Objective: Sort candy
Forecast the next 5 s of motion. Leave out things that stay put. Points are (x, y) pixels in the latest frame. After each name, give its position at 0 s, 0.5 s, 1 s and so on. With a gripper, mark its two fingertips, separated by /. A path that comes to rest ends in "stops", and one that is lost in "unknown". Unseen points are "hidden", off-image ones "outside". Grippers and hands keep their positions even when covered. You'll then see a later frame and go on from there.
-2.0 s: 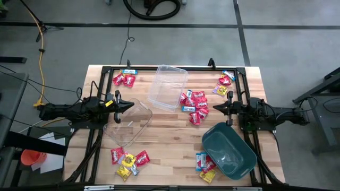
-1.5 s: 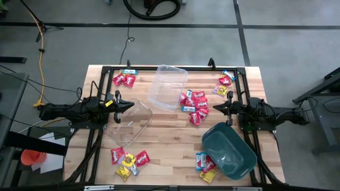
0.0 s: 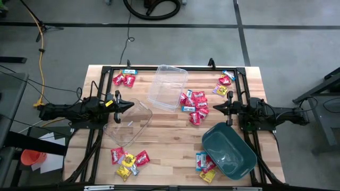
yellow candy packet: (220, 90) (220, 90) (220, 90) (220, 90) (220, 90) (220, 90) (220, 90) (220, 90) hidden hidden (176, 80)
robot's left gripper: (134, 104)/(134, 104) (134, 104)/(134, 104) (134, 104)/(134, 104) (131, 95)/(131, 96) (139, 86)/(141, 89) (148, 87)/(150, 91) (144, 87)/(145, 91) stops
robot's right gripper: (213, 107)/(213, 107) (213, 106)/(213, 106) (227, 81)/(227, 80) (222, 78)/(225, 77) (219, 85)/(226, 82) (217, 88)/(224, 86) (216, 91)/(224, 88) (218, 90)/(222, 89) (217, 89)/(217, 89) (186, 79)/(186, 79) (173, 81)/(173, 81)

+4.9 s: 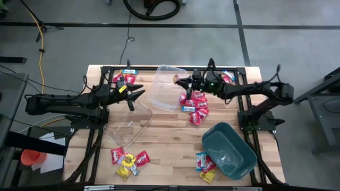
yellow candy packet: (124, 75) (124, 75) (124, 75) (124, 75) (124, 75) (124, 75) hidden hidden hidden (136, 81) (137, 80)
blue and white candy bar: (129, 72) (129, 72) (129, 72) (129, 72) hidden (129, 72) hidden hidden hidden (142, 80) (144, 80)
robot's left gripper: (144, 86)/(145, 90) (144, 88)/(145, 92) (144, 88)/(145, 92) (139, 71)/(142, 74) (125, 64)/(128, 65) (124, 68)/(128, 69) (120, 71)/(123, 72) (124, 73)/(127, 73) (131, 75)/(135, 76) stops
robot's right gripper: (175, 81)/(175, 81) (166, 84)/(168, 80) (167, 89)/(169, 82) (170, 87)/(172, 79) (172, 90)/(174, 81) stops

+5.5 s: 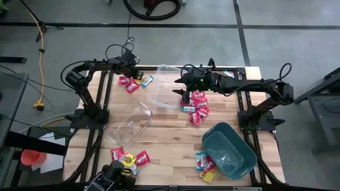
yellow candy packet: (138, 80) (137, 78) (135, 69) (147, 73) (158, 87) (168, 98) stops
robot's left gripper: (134, 76)/(137, 77) (134, 75)/(134, 76) (132, 67)/(132, 67) (145, 67)/(145, 67) (159, 86)/(159, 86) (165, 81)/(166, 84) (161, 96)/(162, 103) (148, 135)/(145, 142) (136, 158)/(134, 166) (133, 160)/(130, 167) (130, 160)/(128, 167)

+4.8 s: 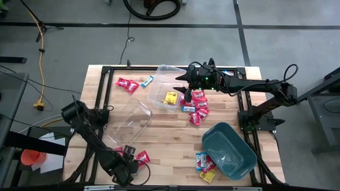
yellow candy packet: hidden hidden (129, 156) (144, 129) (156, 104) (160, 81) (164, 87) (158, 98) stops
robot's left gripper: (131, 161)/(128, 169) (130, 160)/(128, 166) (127, 160)/(127, 160) (145, 132)/(145, 132) (151, 98)/(151, 98) (157, 79)/(157, 79) (163, 81)/(163, 81) (162, 78)/(164, 84) (159, 113)/(158, 121) (139, 156)/(136, 164) (132, 165)/(129, 172)

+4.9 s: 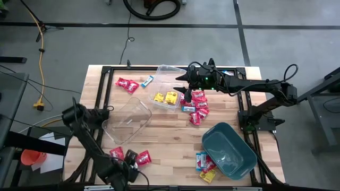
yellow candy packet: hidden hidden hidden hidden (143, 115) (154, 88) (165, 89) (170, 96) stops
robot's left gripper: (134, 165)/(130, 172) (127, 169)/(124, 177) (127, 167)/(124, 174) (129, 165)/(128, 166) (146, 113)/(146, 114) (159, 84)/(159, 84) (168, 78)/(169, 83) (166, 85)/(167, 93) (165, 97)/(165, 105) stops
robot's right gripper: (173, 88)/(176, 80) (174, 88)/(176, 80) (174, 89)/(176, 80) (174, 89)/(176, 80) (173, 88)/(176, 80) (173, 88)/(176, 79) (174, 86)/(176, 78) (182, 85)/(184, 77) (182, 97)/(183, 88) (186, 145)/(183, 135) (190, 165)/(189, 155)

